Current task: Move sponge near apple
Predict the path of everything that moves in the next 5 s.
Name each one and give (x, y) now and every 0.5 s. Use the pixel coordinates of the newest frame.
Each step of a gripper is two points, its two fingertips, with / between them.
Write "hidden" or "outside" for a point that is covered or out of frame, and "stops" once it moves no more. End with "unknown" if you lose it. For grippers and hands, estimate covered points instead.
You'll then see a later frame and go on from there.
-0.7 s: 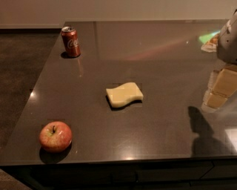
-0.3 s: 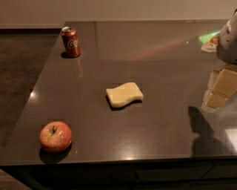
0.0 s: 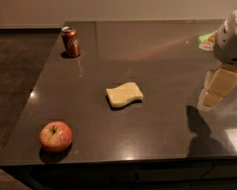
yellow sponge: (124, 95) (124, 95) (124, 95) (124, 95) (124, 95) (124, 95) (124, 95) (123, 94) (120, 98) (115, 107) (108, 119)
robot gripper: (203, 109)/(201, 97) (180, 107)/(178, 95) (161, 103)/(160, 92) (145, 99)/(145, 88) (139, 100)/(139, 88) (137, 102)/(137, 90) (137, 100)/(136, 90) (138, 96)/(136, 89) (135, 98)/(134, 93) (131, 105)/(130, 100) (125, 116)/(124, 111)

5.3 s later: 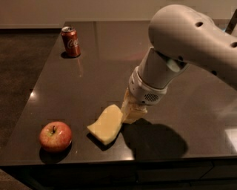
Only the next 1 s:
yellow sponge: (106, 124) (104, 129) (103, 132)
robot gripper: (123, 121)/(122, 115) (122, 127)/(120, 116) (123, 131)/(118, 111)

